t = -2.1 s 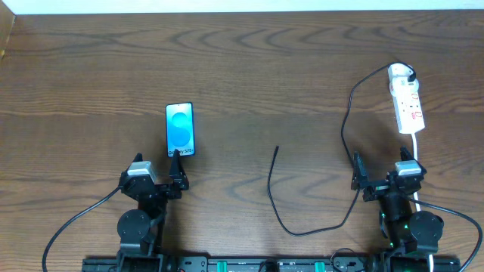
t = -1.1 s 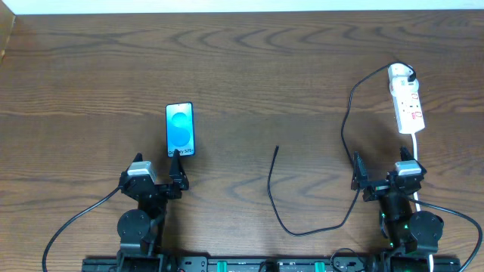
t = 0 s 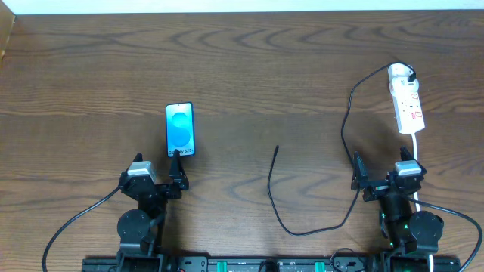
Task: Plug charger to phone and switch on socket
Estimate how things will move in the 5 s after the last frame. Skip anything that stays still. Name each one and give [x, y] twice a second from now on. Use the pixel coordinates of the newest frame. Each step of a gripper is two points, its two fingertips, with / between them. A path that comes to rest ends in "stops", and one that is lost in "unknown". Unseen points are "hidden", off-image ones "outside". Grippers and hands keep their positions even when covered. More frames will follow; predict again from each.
robot's left gripper: [142, 155]/[176, 152] [142, 155]/[176, 152] [142, 155]/[176, 152] [142, 155]/[176, 152] [142, 155]/[177, 153] [134, 137]/[173, 136] [137, 99]/[176, 98] [153, 98]/[187, 97] [162, 112]/[193, 111] [161, 110]/[196, 110] [160, 119]/[194, 116]

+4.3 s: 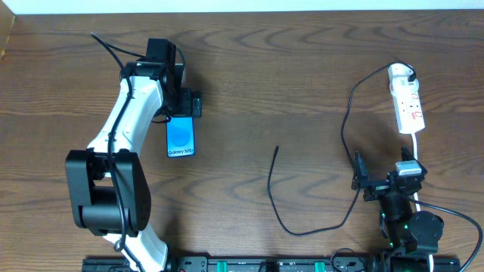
robot's left gripper: [161, 112]/[196, 112] [161, 116]/[195, 114] [160, 122]/[194, 119] [162, 130]/[195, 125] [165, 133]/[197, 129] [165, 134]/[197, 129] [168, 134]/[200, 131] [168, 133]/[200, 131] [168, 134]/[199, 131] stops

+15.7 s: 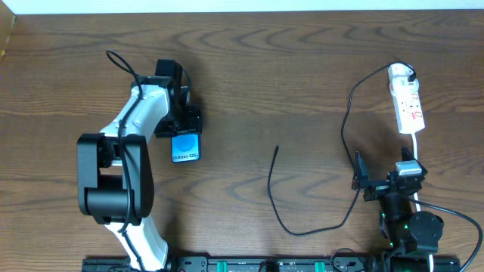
blue-screen smartphone: [185, 134] [204, 123] [232, 117] [242, 111] stops
robot's left gripper: [174, 134]/[197, 132] [196, 123]/[217, 115] [231, 124]/[240, 100] [243, 122]/[245, 92] stops

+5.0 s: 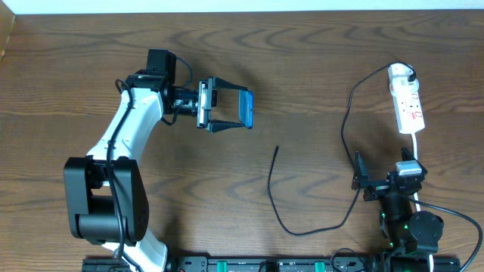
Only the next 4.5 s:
blue-screen smartphone: [245, 109] [245, 109] [245, 109] [245, 109] [245, 109] [245, 109] [245, 109] [244, 102] [236, 92] [229, 87]
robot's left gripper: [244, 121]/[246, 90] [244, 121]/[246, 90] [244, 121]/[246, 90] [244, 121]/[246, 90] [244, 121]/[246, 90] [244, 121]/[246, 90] [244, 121]/[246, 90] [241, 112]/[244, 84] [234, 100]/[237, 74] [228, 97]/[230, 70]
robot's right gripper: [357, 154]/[400, 148] [357, 154]/[400, 148] [357, 154]/[400, 148] [357, 154]/[400, 148] [357, 154]/[400, 148] [357, 154]/[400, 148] [357, 153]/[400, 147] [358, 150]/[403, 142] [355, 141]/[398, 129] [337, 86]/[370, 67]

